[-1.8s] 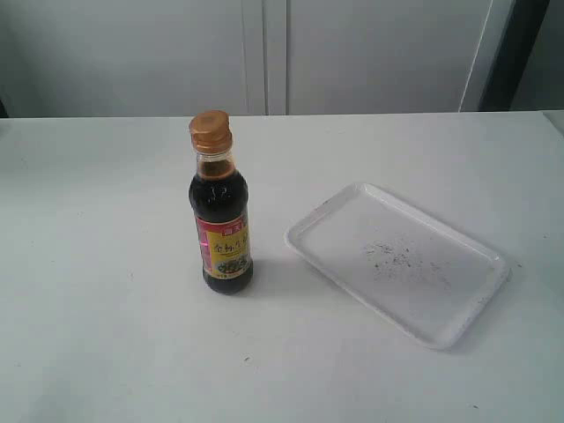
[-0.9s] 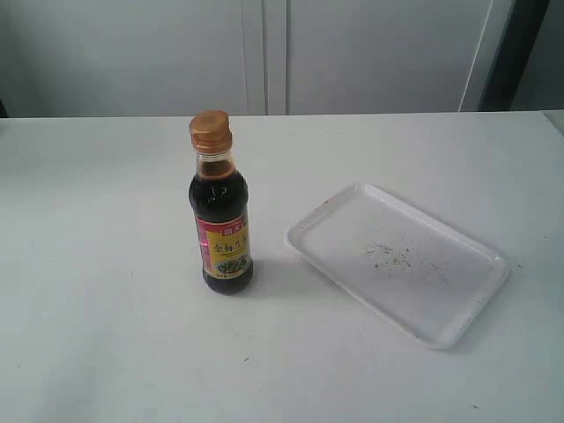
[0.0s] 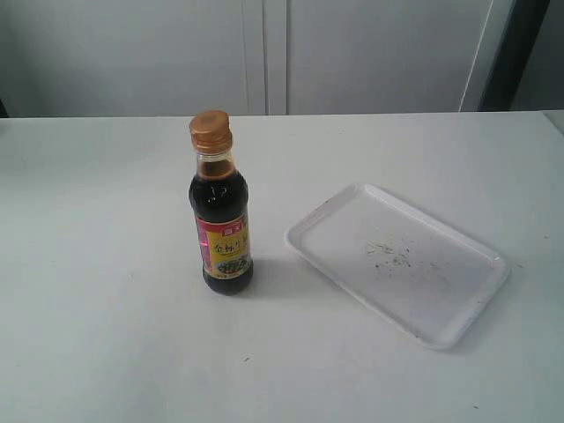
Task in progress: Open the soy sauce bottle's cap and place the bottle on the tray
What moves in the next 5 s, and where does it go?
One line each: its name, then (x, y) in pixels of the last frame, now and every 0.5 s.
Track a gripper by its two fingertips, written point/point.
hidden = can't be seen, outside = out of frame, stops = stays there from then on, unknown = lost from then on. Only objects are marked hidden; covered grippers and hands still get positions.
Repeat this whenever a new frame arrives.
robot's left gripper: outside (117, 43)/(172, 72) (203, 66)/(256, 90) (218, 96)/(270, 120) (224, 124)/(273, 151) (217, 152)/(266, 182) (223, 187)/(269, 217) (233, 195)/(264, 222) (233, 196)/(263, 224) stops
robot's right gripper: outside outside outside outside outside outside outside outside outside outside (489, 54)/(489, 54)

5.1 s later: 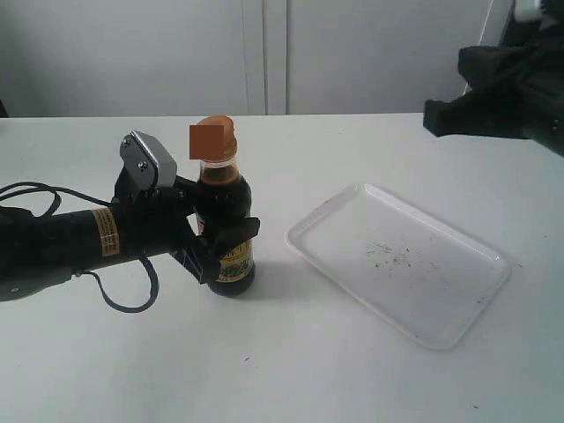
soy sauce bottle with orange flip cap: (224, 211) (224, 211) (224, 211) (224, 211) (224, 211) (224, 213) (225, 214) (225, 214) (226, 214) (224, 214) (261, 167)
robot's left gripper: (234, 197)/(264, 227) (234, 197)/(264, 227) (234, 197)/(264, 226) (235, 198)/(265, 227) (235, 198)/(265, 228) (235, 198)/(265, 228) (237, 199)/(266, 230) (237, 199)/(266, 230) (236, 198)/(266, 229) (235, 196)/(265, 226) (247, 145)/(282, 170)
robot's right gripper: (463, 59)/(463, 59) (343, 99)/(343, 99) (286, 129)/(286, 129) (245, 122)/(245, 122) (235, 126)/(235, 126) (227, 129)/(227, 128) (181, 94)/(181, 94) (264, 66)/(264, 66) (335, 139)/(335, 139) (443, 152)/(443, 151) (497, 145)/(497, 145)

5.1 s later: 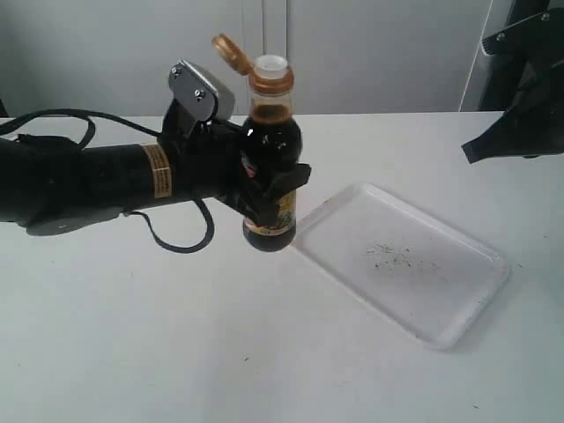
soy sauce bottle with orange flip cap: (271, 155) (363, 151) (387, 166) (393, 178) stops
robot's left gripper: (272, 140)/(309, 168) (367, 135)/(410, 158) (392, 146)/(434, 167) (398, 164)/(439, 186) (396, 151)/(453, 186) (395, 117)/(454, 158) (393, 43)/(462, 85) (405, 18)/(411, 20) outside outside outside
robot's right gripper: (498, 144)/(498, 144) (518, 175)/(518, 175) (514, 172)/(514, 172) (513, 169)/(513, 169) (513, 169)/(513, 169) (513, 169)/(513, 169) (512, 168)/(512, 168) (520, 149)/(520, 149) (547, 93)/(547, 93) (514, 75)/(514, 75) (513, 92)/(513, 92)

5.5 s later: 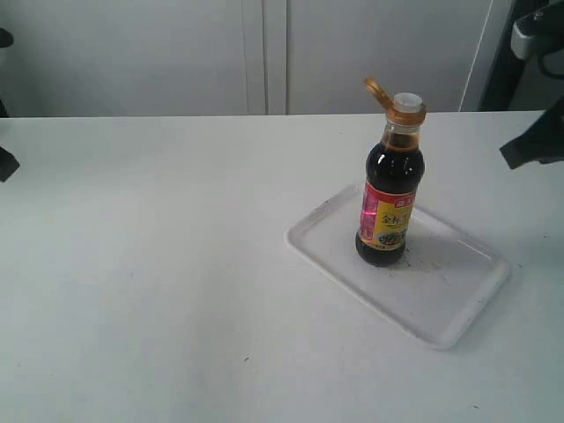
robot's right gripper: (535, 152)/(535, 152) outside outside outside outside outside outside stops

